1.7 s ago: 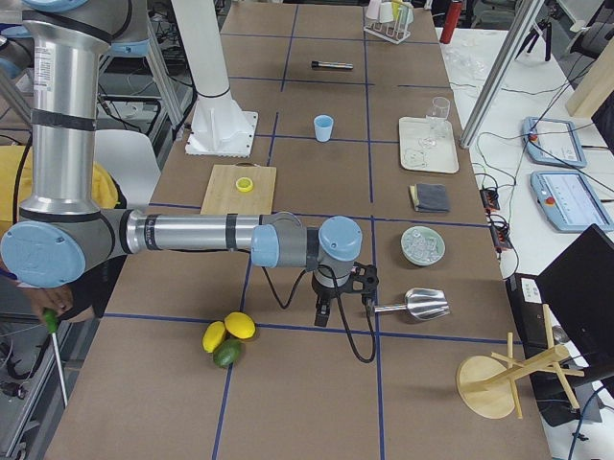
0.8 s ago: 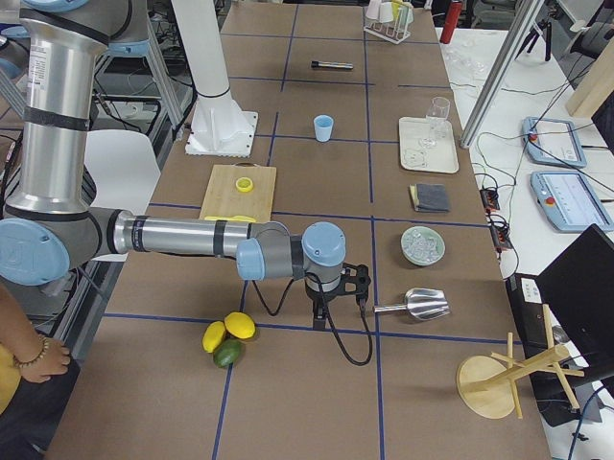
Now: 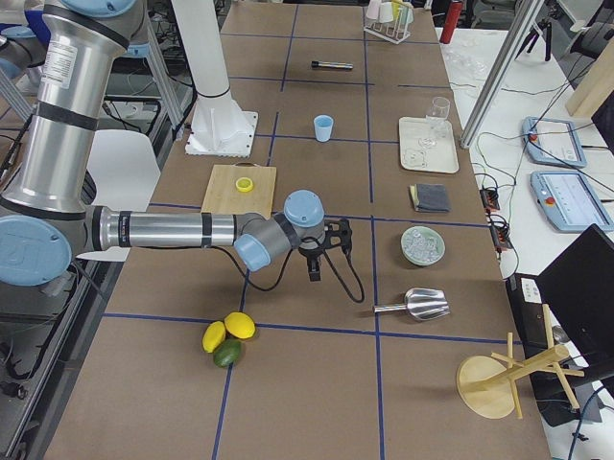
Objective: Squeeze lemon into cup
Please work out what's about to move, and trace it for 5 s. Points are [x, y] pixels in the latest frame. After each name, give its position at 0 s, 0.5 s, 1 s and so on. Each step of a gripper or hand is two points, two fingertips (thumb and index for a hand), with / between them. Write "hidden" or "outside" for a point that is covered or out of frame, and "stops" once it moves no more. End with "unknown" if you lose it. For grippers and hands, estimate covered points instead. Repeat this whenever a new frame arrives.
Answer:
yellow lemon slice: [245, 183] [245, 183] [245, 183] [245, 183] [246, 184] [247, 184] [248, 185] [249, 185] [250, 183] [252, 181] [256, 176]
robot's right gripper: [314, 248]/[317, 277] [298, 199]/[296, 223] [266, 170]/[260, 191] [244, 165]/[240, 184] [245, 171]/[242, 189] [246, 176]/[242, 193] [246, 179]/[243, 194] [249, 181]/[246, 193] [250, 179]/[247, 191] [251, 176]/[248, 188] [255, 173]/[252, 185]

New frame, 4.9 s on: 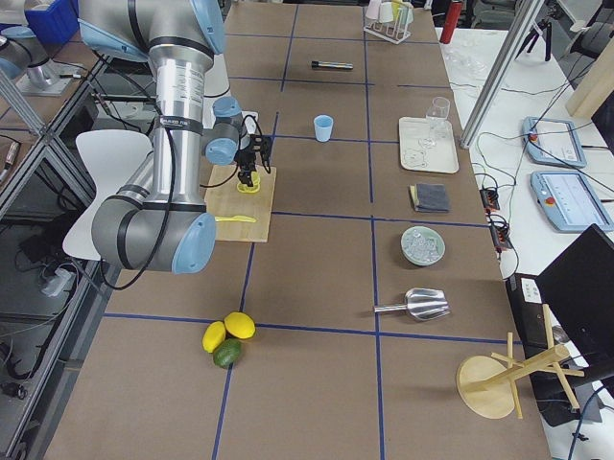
yellow lemon slice: [253, 178] [272, 159] [291, 140] [310, 121] [316, 118] [320, 116] [324, 115] [326, 114] [327, 114] hidden hidden
hand on the left: outside outside outside outside outside outside [95, 267]/[94, 275] [74, 238]/[70, 246] [61, 225]/[57, 234] [62, 237]/[59, 246] [63, 249]/[62, 258]
hand on the right: outside outside outside outside outside outside [99, 266]/[103, 273] [96, 259]/[99, 265] stops
robot's right gripper: [254, 174]/[251, 186] [260, 166]/[257, 178] [276, 139]/[272, 150] [309, 118]/[305, 129] [328, 107]/[323, 117] [327, 109]/[322, 119] [324, 111]/[319, 122] [326, 111]/[321, 122] [327, 111]/[322, 121] [327, 109]/[321, 122] [324, 112]/[317, 128]

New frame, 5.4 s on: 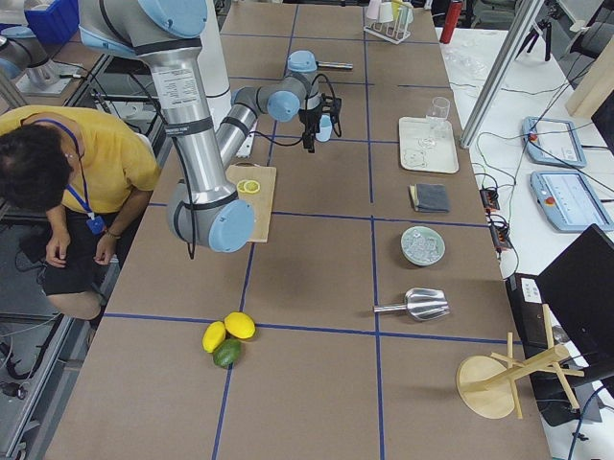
steel muddler with black tip: [332, 65] [332, 65] [332, 65] [333, 65] [335, 64] [336, 62] [339, 51] [341, 50] [342, 56] [344, 63] [343, 72]
hand on the left: [63, 258]/[63, 266] [79, 243]/[77, 255] [94, 229]/[91, 243] [92, 233]/[89, 245] [89, 236]/[86, 247] stops
robot's left gripper: outside/[344, 2] [345, 27]/[340, 34] [344, 51]/[342, 58] [341, 61]/[339, 69] [339, 66]/[338, 70] [344, 62]/[343, 65] [348, 48]/[347, 51] [348, 54]/[346, 56] [348, 53]/[346, 55] [353, 56]/[350, 58] [351, 72]/[348, 75]
robot's right gripper: [317, 132]/[312, 150] [312, 168]/[310, 187] [309, 176]/[307, 196] stops

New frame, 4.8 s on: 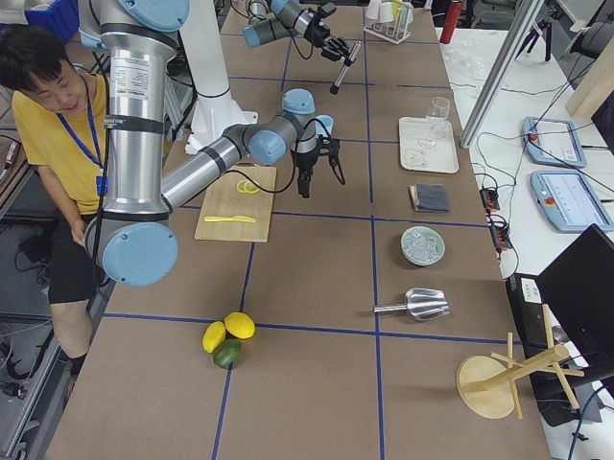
steel muddler with black tip: [345, 67] [340, 79] [335, 92] [332, 99] [329, 104] [327, 106] [326, 105] [327, 93] [335, 76] [346, 64] [344, 54]
robot's left gripper: [355, 61]/[351, 64] [347, 82]/[344, 85] [342, 86]/[340, 89] [339, 91]/[336, 94] [335, 97]/[332, 100] [334, 98]/[331, 101] [333, 98]/[330, 101] [331, 86]/[327, 88] [342, 66]/[337, 69] [362, 55]/[357, 58] [371, 35]/[368, 37]

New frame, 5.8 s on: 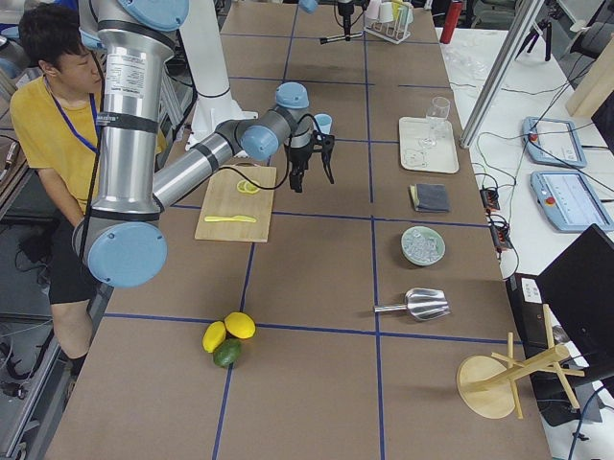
steel muddler with black tip: [341, 37] [339, 46] [338, 54] [336, 59] [333, 61] stops
robot's left gripper: [349, 35]/[349, 38] [354, 44]/[354, 47] [347, 56]/[346, 60] [342, 59]/[341, 62] [339, 60]/[339, 63] [339, 61]/[339, 64] [339, 59]/[339, 65] [342, 53]/[340, 63] [355, 17]/[350, 26] outside outside
robot's right gripper: [304, 170]/[299, 192] [304, 171]/[299, 192] [304, 171]/[298, 192] [304, 170]/[298, 192] [304, 170]/[298, 192] [304, 170]/[298, 191] [304, 169]/[298, 190] [304, 170]/[299, 191] [318, 192]/[316, 215] [326, 252]/[328, 282] [311, 294]/[316, 329]

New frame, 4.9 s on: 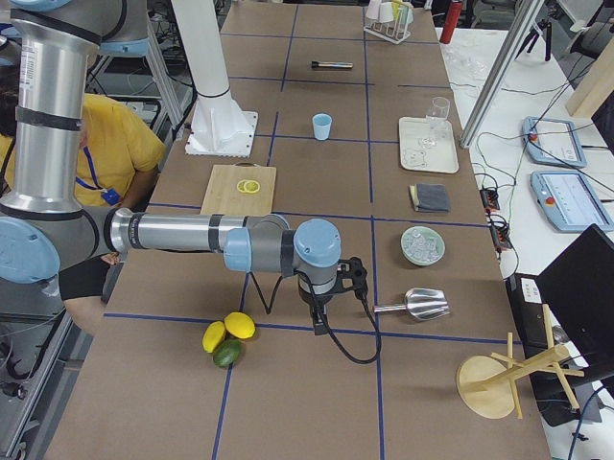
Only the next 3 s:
robot's right gripper: [313, 293]/[318, 327] [307, 295]/[311, 329] [304, 300]/[307, 335] [303, 304]/[303, 339] stops

